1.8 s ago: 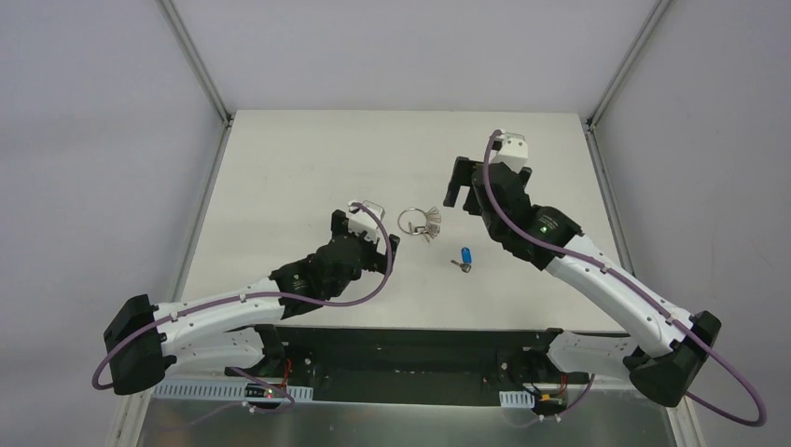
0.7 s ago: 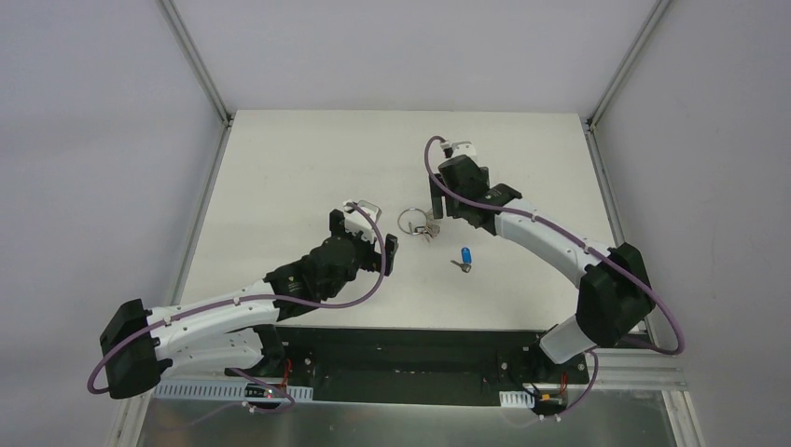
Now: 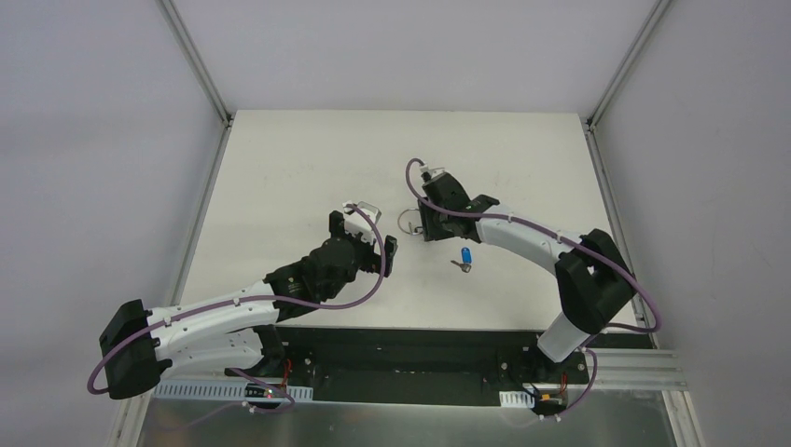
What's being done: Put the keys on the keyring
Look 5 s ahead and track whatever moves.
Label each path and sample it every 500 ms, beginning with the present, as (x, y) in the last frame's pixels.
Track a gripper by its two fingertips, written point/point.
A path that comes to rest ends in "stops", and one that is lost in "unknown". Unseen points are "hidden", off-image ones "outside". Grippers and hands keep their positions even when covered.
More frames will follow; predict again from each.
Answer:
large metal keyring with keys: (419, 223) (419, 223) (419, 223) (419, 223) (419, 226) (421, 231) (414, 246) (405, 257) (407, 277) (400, 283) (394, 288)
robot's left gripper: (360, 227)/(396, 244) (360, 227)/(396, 244) (360, 227)/(396, 244) (360, 227)/(396, 244) (360, 227)/(396, 244) (360, 226)/(396, 243) (363, 230)/(396, 253) (377, 237)/(403, 269) (380, 241)/(402, 279) (394, 254)/(408, 296) (400, 259)/(410, 293)
robot's right gripper: (425, 233)/(437, 231) (424, 239)/(432, 237) (422, 239)/(430, 237) (423, 239)/(430, 238) (427, 239)/(427, 239) (427, 238)/(427, 238) (425, 244)/(425, 244) (422, 252)/(422, 252) (420, 271)/(420, 271) (415, 277)/(415, 277) (406, 281)/(406, 281)

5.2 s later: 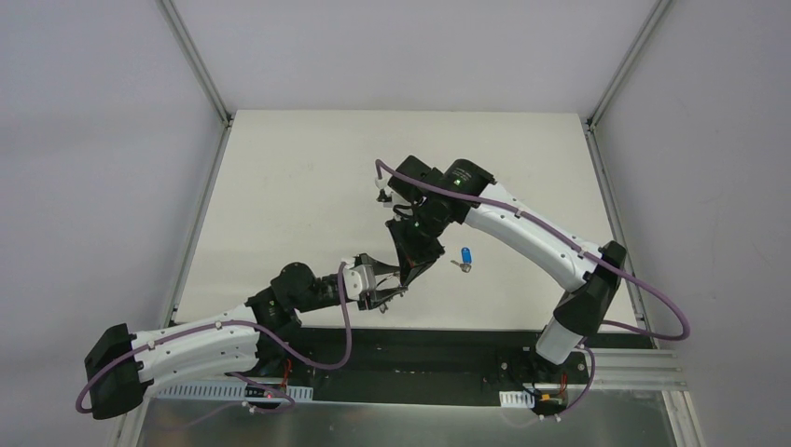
large metal keyring with keys: (391, 290) (391, 294) (394, 297) (392, 288) (387, 276) (385, 271) (387, 273) (387, 271) stops
robot's left gripper: (404, 269)/(408, 286) (404, 276)/(406, 282) (403, 281)/(404, 284) (403, 272)/(404, 275) (395, 253)/(397, 255) (395, 253)/(396, 254) (395, 255)/(396, 256) (392, 253)/(398, 259) (385, 243)/(405, 278) (384, 240)/(408, 274) (390, 247)/(403, 269)
robot's right gripper: (405, 282)/(405, 282) (404, 285)/(404, 285) (396, 284)/(404, 282) (394, 259)/(426, 247) (403, 250)/(430, 238) (390, 246)/(403, 241) (390, 245)/(397, 243) stops

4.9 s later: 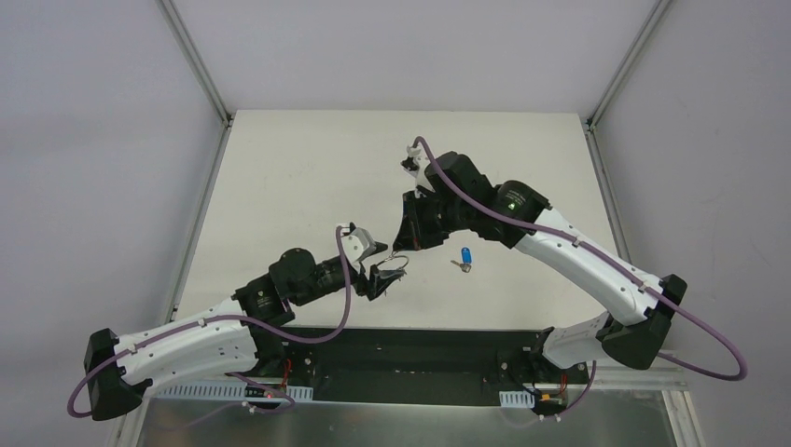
robot's left gripper: (389, 246)/(403, 270) (390, 247)/(399, 262) (393, 249)/(399, 260) (394, 248)/(400, 258) (396, 249)/(397, 251) (393, 246)/(394, 248) stops
robot's right gripper: (396, 246)/(396, 246) (395, 246)/(395, 246) (395, 247)/(395, 247) (395, 247)/(395, 247) (395, 246)/(395, 246) (400, 244)/(413, 240) (442, 251)/(458, 251) (463, 263)/(476, 264) (468, 262)/(475, 263) stops

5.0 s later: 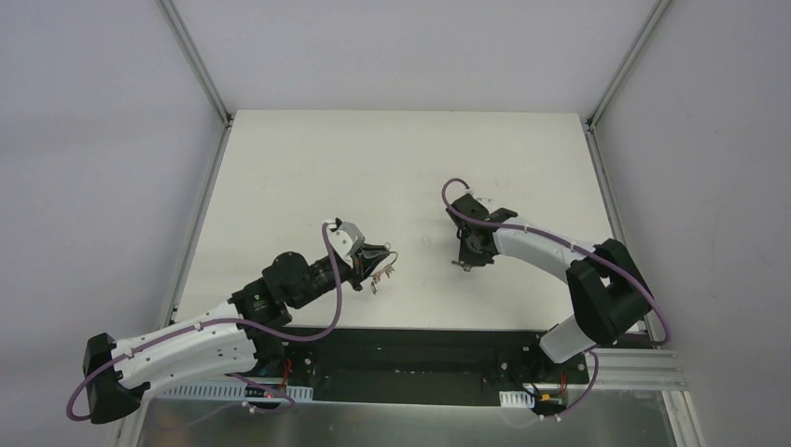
key with blue tag: (463, 261) (446, 259) (415, 290) (398, 287) (390, 278) (386, 273) stops
robot's left gripper: (387, 248)/(389, 250) (386, 247)/(387, 249) (384, 252)/(385, 254) (388, 259)/(389, 261) (388, 258)/(389, 260) (387, 257)/(388, 259) (386, 256)/(387, 258) (386, 255)/(387, 257) (385, 256)/(386, 258) (388, 259)/(389, 261) (389, 260)/(392, 270)
robot's right gripper: (470, 263)/(470, 263) (448, 254)/(448, 254) (420, 281)/(420, 281) (401, 282)/(401, 282) (392, 271)/(392, 271) (388, 267)/(388, 267) (386, 265)/(386, 265) (384, 263)/(384, 263) stops

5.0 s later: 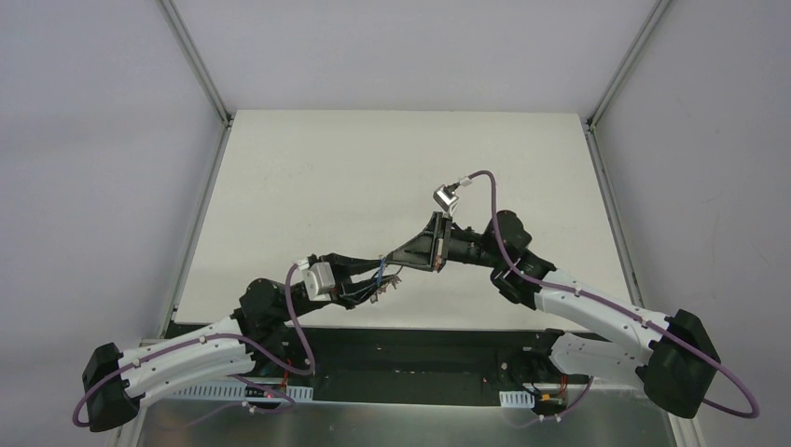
large metal keyring with keys: (386, 275) (386, 268) (391, 257) (386, 257) (385, 253) (385, 255) (387, 274) (396, 278) (410, 281) (419, 293) (421, 302)
key with blue tag: (382, 268) (386, 267) (391, 267) (392, 259) (390, 256) (390, 259) (396, 275) (411, 285) (420, 295) (431, 314) (434, 328)
robot's left gripper: (389, 261)/(394, 273) (394, 266)/(395, 268) (389, 253)/(390, 255) (385, 249)/(386, 250) (387, 241)/(388, 243) (391, 237)/(393, 238) (403, 255)/(404, 256) (405, 262)/(406, 263) (421, 272)/(422, 273) (431, 287)/(432, 288) (433, 290)/(433, 292)
robot's right gripper: (386, 256)/(386, 256) (389, 255)/(389, 255) (394, 262)/(394, 262) (411, 278)/(414, 277) (422, 269)/(433, 268) (426, 258)/(441, 257) (434, 257)/(451, 256) (442, 259)/(458, 257) (439, 272)/(452, 266) (431, 293)/(438, 283) (429, 303)/(430, 299)

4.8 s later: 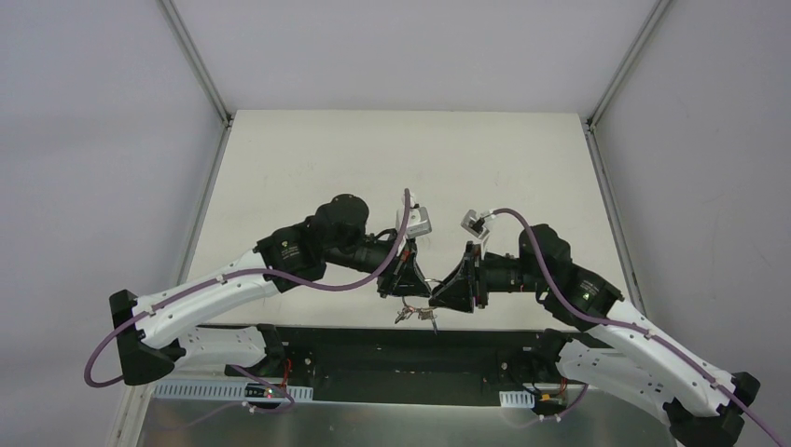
large metal keyring with keys: (420, 301) (422, 298) (416, 273) (421, 247) (409, 233) (397, 229) (410, 230) (416, 236) stops
key with blue tag: (433, 322) (433, 331) (421, 303) (421, 271) (407, 254) (396, 251) (408, 254) (412, 262) stops
robot's left gripper: (432, 291)/(432, 292) (429, 285)/(430, 290) (393, 258)/(403, 281) (387, 262)/(399, 283) (385, 263)/(396, 285) (385, 264)/(397, 286) (388, 264)/(401, 285) (387, 262)/(400, 283) (384, 259)/(399, 278) (361, 247)/(380, 263) (352, 242)/(373, 257)
robot's right gripper: (429, 301)/(431, 295) (430, 304)/(430, 304) (421, 285)/(421, 285) (421, 245)/(421, 245) (408, 234)/(408, 234) (392, 227)/(392, 227) (412, 234)/(412, 234) (431, 230)/(439, 239) (432, 226)/(445, 232) (410, 234)/(422, 233) (409, 238)/(418, 236)

